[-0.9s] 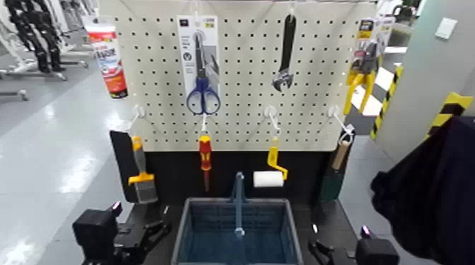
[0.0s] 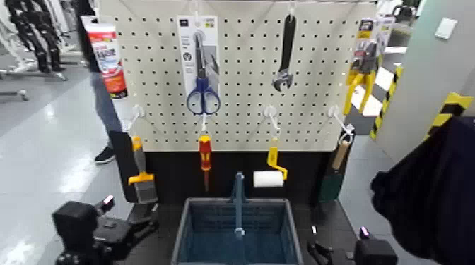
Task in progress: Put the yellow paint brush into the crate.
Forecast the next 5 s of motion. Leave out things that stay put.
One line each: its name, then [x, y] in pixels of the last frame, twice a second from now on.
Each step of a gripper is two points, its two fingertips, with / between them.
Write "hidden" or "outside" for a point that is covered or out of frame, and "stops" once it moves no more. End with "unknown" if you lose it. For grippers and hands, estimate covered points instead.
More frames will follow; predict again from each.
robot's left gripper: [113, 202]/[158, 209] [93, 189]/[135, 201] [97, 179]/[132, 194] [110, 167]/[139, 182] [122, 160]/[146, 175] [130, 154]/[151, 170] [137, 158]/[152, 169] [143, 160]/[149, 164] [145, 160]/[147, 161] stops
robot's right gripper: [313, 234]/[362, 233] [313, 233]/[361, 232] [311, 231]/[359, 230] [308, 231]/[355, 229] [304, 231]/[351, 230] [302, 231]/[349, 229] stops

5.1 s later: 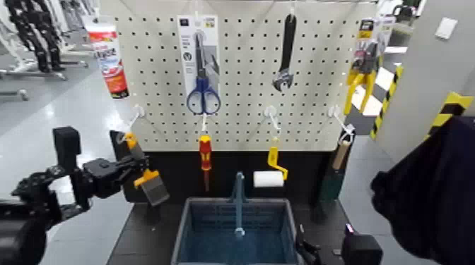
yellow paint brush: [145, 174] [170, 174] [206, 190] [217, 213] [222, 224] [222, 230] [222, 235] [226, 255] stops
robot's left gripper: [145, 159]/[148, 160] [170, 160]/[172, 162] [204, 175]/[206, 176] [219, 199]/[221, 201] [225, 212]/[227, 214] [225, 217]/[231, 222] [211, 205]/[228, 222] [191, 188]/[215, 210] [156, 190]/[191, 206] [135, 205]/[176, 216] [125, 217]/[170, 226]
robot's right gripper: [301, 232]/[347, 230] [300, 232]/[346, 230] [300, 232]/[346, 231] [301, 233]/[347, 232] [301, 233]/[347, 232] [302, 233]/[348, 233] [303, 234]/[349, 234] [302, 235]/[348, 234] [303, 236]/[349, 236] [303, 237]/[349, 236] [306, 240]/[353, 240]

